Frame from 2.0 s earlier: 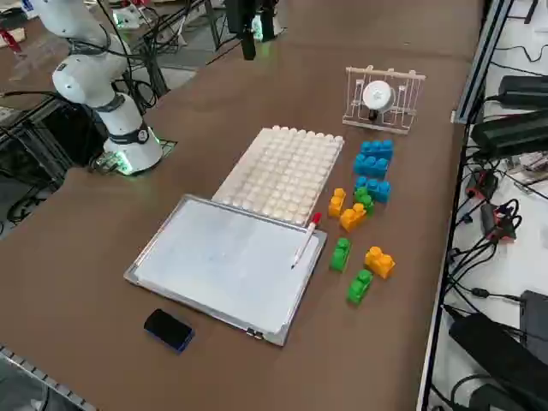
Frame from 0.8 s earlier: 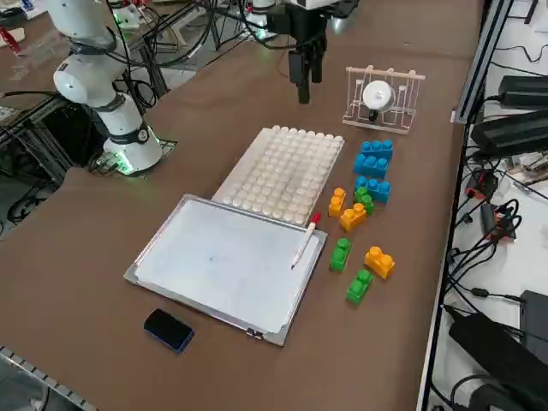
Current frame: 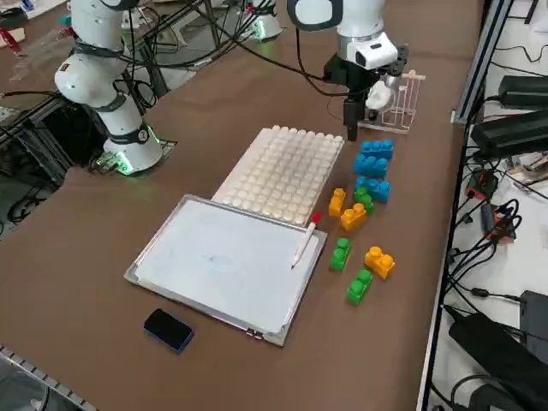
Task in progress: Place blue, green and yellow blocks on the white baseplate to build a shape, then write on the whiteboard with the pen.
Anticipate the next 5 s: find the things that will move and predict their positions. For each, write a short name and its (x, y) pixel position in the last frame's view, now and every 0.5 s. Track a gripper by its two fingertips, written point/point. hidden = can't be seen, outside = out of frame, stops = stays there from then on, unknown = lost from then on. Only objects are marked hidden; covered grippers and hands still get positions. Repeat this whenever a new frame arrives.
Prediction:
gripper: (352, 139)/(361, 119) (367, 148)/(374, 128) (370, 159)/(378, 141) (374, 167)/(381, 149) (373, 170)/(380, 152) (371, 172)/(378, 156) (372, 173)/(377, 159) (372, 172)/(377, 160) (373, 172)/(377, 161) (373, 171)/(376, 163) (372, 167)/(375, 158)

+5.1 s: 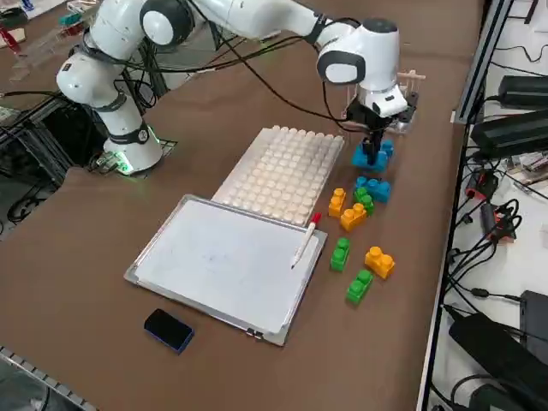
blue block: (370, 158) (348, 148) (327, 137) (305, 127) (289, 136) (279, 135) (268, 135) (261, 137) (256, 142) (254, 144) (253, 146)
gripper: (372, 163)/(376, 155) (363, 145)/(370, 138) (330, 132)/(342, 127) (300, 130)/(313, 128) (284, 137)/(297, 139) (271, 133)/(283, 137) (262, 130)/(273, 132) (257, 138)/(268, 140) (252, 142)/(263, 144) (249, 144)/(260, 147) (249, 146)/(260, 148)

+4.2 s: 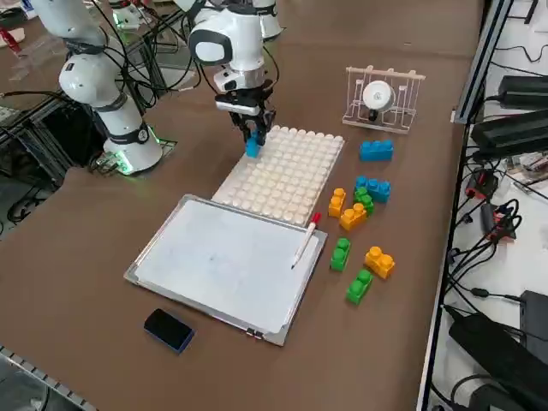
blue block: (254, 143) (253, 145) (253, 147) (252, 149) (253, 150) stops
gripper: (250, 142)/(261, 145) (249, 145)/(260, 148) (248, 147)/(259, 149) (249, 148)/(259, 151) (250, 149)/(260, 152) (250, 151)/(260, 154) stops

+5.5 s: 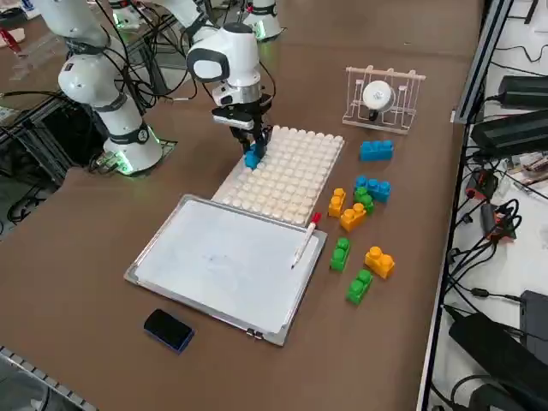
gripper: (250, 155)/(260, 158) (250, 155)/(260, 158) (250, 156)/(260, 158) (250, 156)/(260, 158) (244, 151)/(264, 155) (245, 136)/(273, 138) (259, 135)/(291, 131) (299, 147)/(331, 142) (327, 161)/(358, 151) (349, 178)/(380, 168) (358, 190)/(390, 184)

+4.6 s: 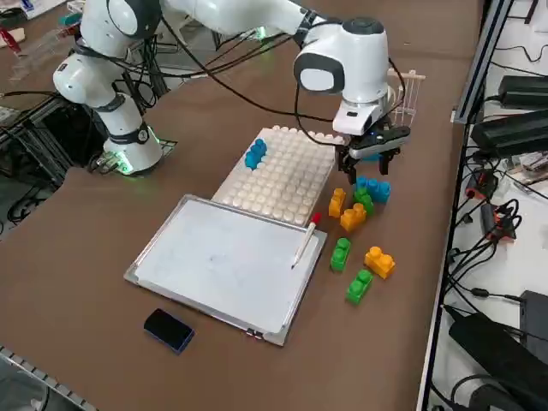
green block: (363, 201) (363, 201) (363, 201) (363, 201) (363, 201) (363, 201) (362, 200) (362, 184) (362, 162) (361, 140) (328, 136)
gripper: (352, 182)/(384, 173) (358, 192)/(390, 186) (355, 195)/(386, 191) (351, 197)/(381, 193) (348, 200)/(377, 197) (348, 203)/(374, 200) (353, 204)/(367, 202) (357, 200)/(371, 198) (366, 180)/(380, 178) (352, 142)/(365, 137) (323, 131)/(333, 125)

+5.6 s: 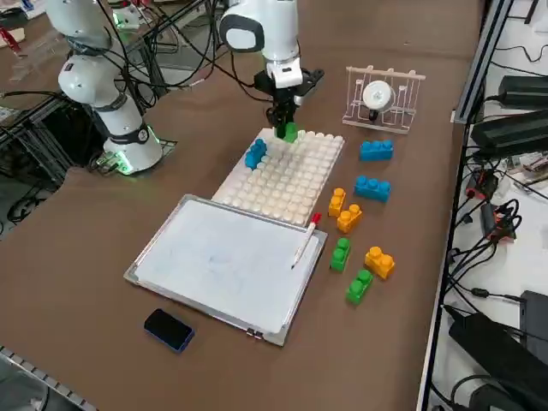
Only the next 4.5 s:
green block: (286, 132) (279, 136) (275, 140) (272, 146) (272, 147) stops
gripper: (283, 137)/(290, 129) (273, 142)/(279, 135) (275, 146)/(281, 139) (270, 151)/(276, 143) (271, 151)/(276, 144) (270, 152)/(275, 145) (270, 153)/(275, 145) stops

